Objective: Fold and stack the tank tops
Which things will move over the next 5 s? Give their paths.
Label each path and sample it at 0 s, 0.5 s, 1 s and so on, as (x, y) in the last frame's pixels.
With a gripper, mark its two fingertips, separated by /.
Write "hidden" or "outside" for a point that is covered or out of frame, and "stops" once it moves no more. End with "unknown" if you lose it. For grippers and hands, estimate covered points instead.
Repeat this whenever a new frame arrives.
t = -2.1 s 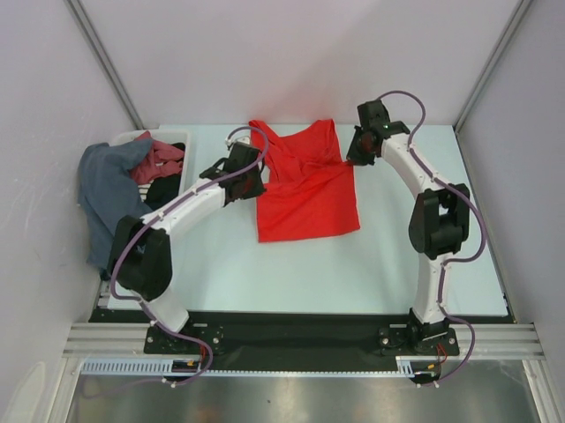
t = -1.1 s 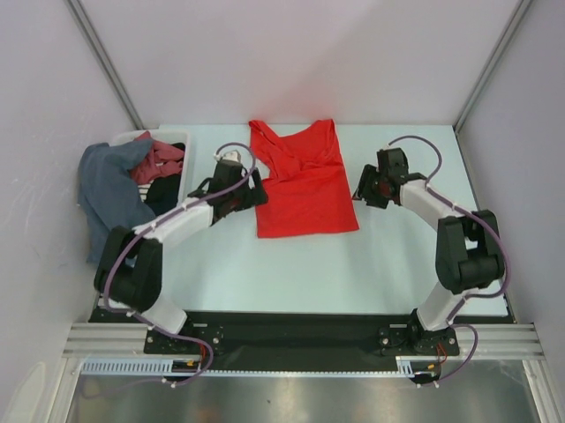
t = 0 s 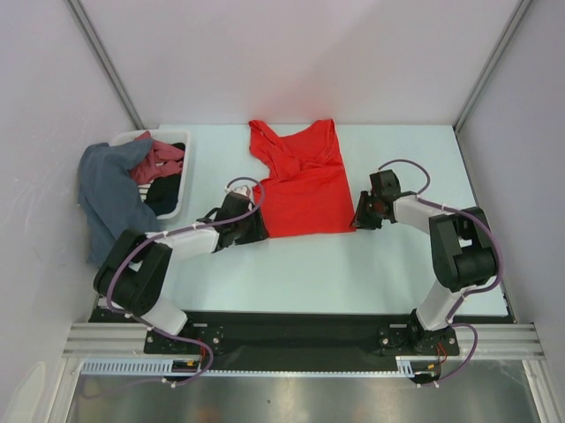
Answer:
red tank top: (303, 183) (303, 181) (299, 203) (301, 230) (301, 230) (300, 211) (297, 206) (297, 201) stops
robot's left gripper: (254, 237)/(268, 234) (266, 223)/(266, 223) (257, 242)/(257, 242) (253, 303)/(253, 303) (257, 285)/(257, 285) (248, 226)/(248, 226) (243, 193)/(243, 193) (247, 180)/(247, 180) (229, 182)/(250, 169) (244, 207)/(267, 198) (239, 209)/(261, 201)
robot's right gripper: (351, 225)/(355, 226) (350, 214)/(350, 214) (349, 234)/(349, 234) (358, 285)/(358, 285) (363, 263)/(363, 263) (355, 196)/(355, 196) (343, 168)/(343, 168) (335, 153)/(335, 153) (333, 155)/(349, 163) (331, 179)/(348, 183) (330, 187)/(343, 188)

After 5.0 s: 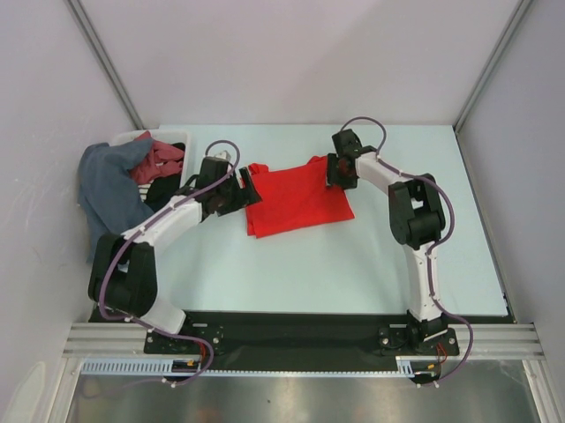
red tank top: (297, 197) (308, 195) (369, 194) (395, 194) stops
navy number 23 tank top: (162, 196) (162, 196) (162, 196) (162, 196) (162, 196) (162, 196) (161, 193) (147, 162) (123, 125) (186, 170) (284, 168)
black garment: (169, 181) (169, 181) hidden (169, 181) hidden hidden hidden (175, 175) (182, 162) stops
dusty pink garment: (156, 160) (156, 160) (156, 160) hidden (156, 160) (156, 160) (158, 158) (163, 150) (159, 147) (160, 146) hidden
blue-grey garment: (115, 203) (115, 203) (115, 203) (115, 203) (115, 203) (115, 203) (114, 202) (115, 202) (124, 210) stops
robot's left gripper: (238, 208)/(260, 199) (234, 205)/(257, 197) (222, 205)/(247, 195) (162, 178)/(186, 162) (166, 194)/(185, 184) (162, 195)/(174, 189) (168, 200)/(173, 197) (139, 111)/(139, 111) (7, 41)/(7, 41) (183, 88)/(183, 88) (230, 142)/(230, 142)
robot's right gripper: (330, 187)/(343, 188) (350, 188)/(350, 188) (441, 201)/(458, 219) (392, 186)/(413, 199) (381, 190)/(402, 202) (378, 193)/(399, 204) (377, 194)/(396, 205) (375, 196)/(394, 207) (371, 199)/(390, 209) (364, 198)/(382, 206) (352, 214)/(367, 219)

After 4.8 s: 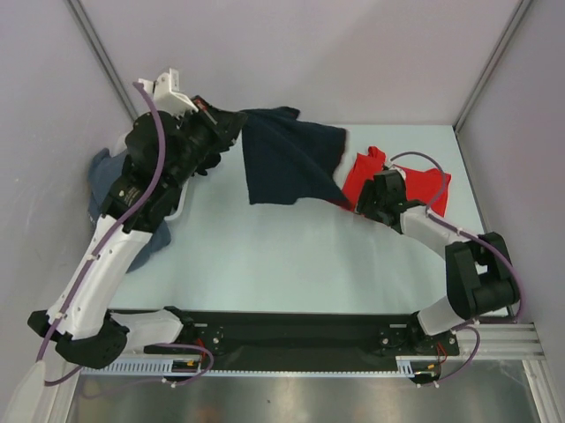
red tank top: (395, 194) (398, 194) (402, 195) (412, 196) (433, 196) stops
navy number 23 tank top: (291, 159) (269, 186) (247, 212) (230, 235) (232, 236) (235, 236) (237, 237) (237, 237) (235, 236) (235, 239) (265, 240)
robot's left gripper: (243, 113)/(243, 113) (198, 184)/(198, 184) (220, 206)/(220, 206) (232, 209)/(232, 209) (252, 219)/(252, 219) (262, 223)/(262, 223) (265, 224)/(265, 224) (262, 222)/(262, 222) (241, 219)/(241, 219) (226, 231)/(226, 231) (232, 233)/(232, 233)
robot's right gripper: (357, 208)/(373, 213) (337, 211)/(351, 215) (331, 199)/(342, 201) (370, 186)/(380, 191) (392, 184)/(406, 191) (377, 177)/(394, 183) (385, 188)/(400, 194) (362, 185)/(382, 192) (302, 207)/(319, 206) (291, 222)/(293, 222) (336, 243)/(336, 243)

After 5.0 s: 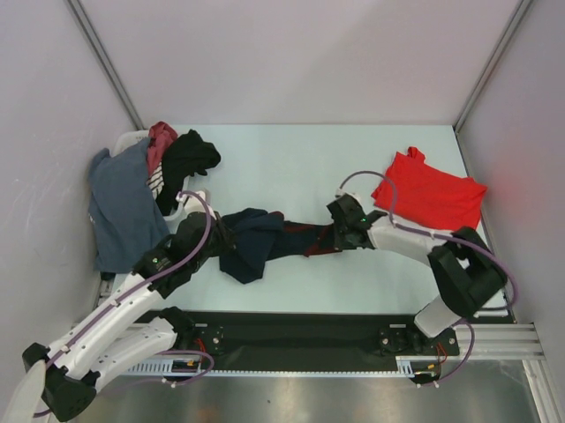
navy number 23 tank top: (267, 241) (274, 242) (281, 244) (287, 244) (293, 239) (299, 234) (295, 222) (275, 199) (311, 223) (305, 221) (305, 220)
robot's left gripper: (233, 233)/(233, 233) (236, 244)/(236, 244) (226, 244)/(226, 244) (226, 243)/(226, 243) (226, 243)/(226, 243) (226, 243)/(226, 243) (220, 197)/(220, 197) (172, 176)/(172, 176) (239, 170)/(239, 170) (242, 175)/(272, 171) (213, 223)/(242, 215)
robot's right gripper: (340, 244)/(340, 244) (369, 240)/(384, 245) (341, 258)/(358, 259) (329, 241)/(346, 240) (334, 235)/(346, 234) (334, 232)/(334, 232) (373, 143)/(373, 143) (417, 156)/(417, 156) (386, 121)/(386, 121) (374, 138)/(390, 146) (341, 238)/(353, 239)

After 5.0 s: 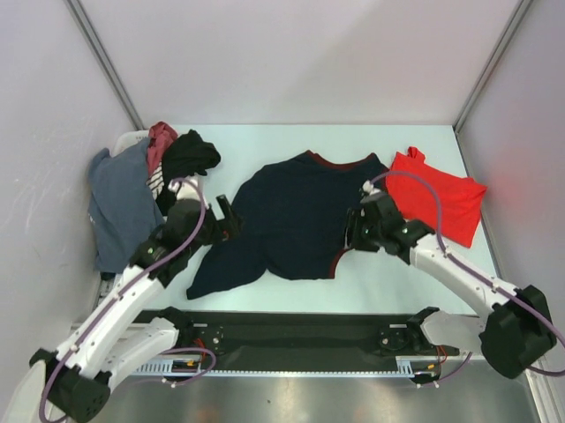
navy number 23 tank top: (305, 220) (305, 220) (307, 221) (309, 222) (316, 225) (316, 225) (316, 225) (317, 222) (322, 191) (273, 178) (323, 246)
robot's left gripper: (213, 227)/(241, 219) (209, 245)/(236, 234) (199, 238)/(226, 226) (218, 253)/(243, 244) (255, 295)/(275, 297) (260, 320)/(274, 324) (267, 323)/(275, 324) (273, 313)/(273, 313) (245, 192)/(245, 192) (147, 159)/(147, 159) (165, 151)/(165, 151)
robot's right gripper: (340, 243)/(352, 245) (327, 281)/(344, 282) (328, 276)/(330, 276) (382, 248)/(382, 248) (392, 252)/(392, 252) (391, 251)/(391, 251) (389, 251)/(389, 251) (386, 249)/(386, 249) (384, 167)/(384, 167) (424, 134)/(424, 134) (433, 121)/(433, 121)

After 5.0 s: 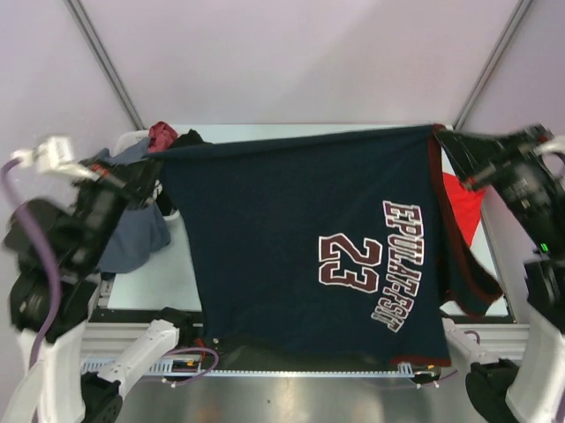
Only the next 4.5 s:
navy number 23 tank top: (325, 247) (305, 239) (298, 216) (296, 222) (296, 228) (296, 232) stops
robot's left gripper: (160, 153)/(160, 153) (226, 170)/(226, 170) (234, 146)/(234, 146) (232, 167)/(232, 167) (223, 184)/(223, 184) (217, 197)/(217, 197) (218, 207)/(218, 207) (218, 214)/(218, 214) (218, 211)/(218, 211) (217, 217)/(217, 217)
robot's right gripper: (439, 126)/(439, 126) (361, 141)/(361, 141) (350, 138)/(350, 138) (349, 167)/(349, 167) (353, 204)/(353, 204) (358, 210)/(358, 210) (359, 215)/(359, 215) (361, 213)/(361, 213) (362, 214)/(362, 214) (362, 223)/(362, 223)

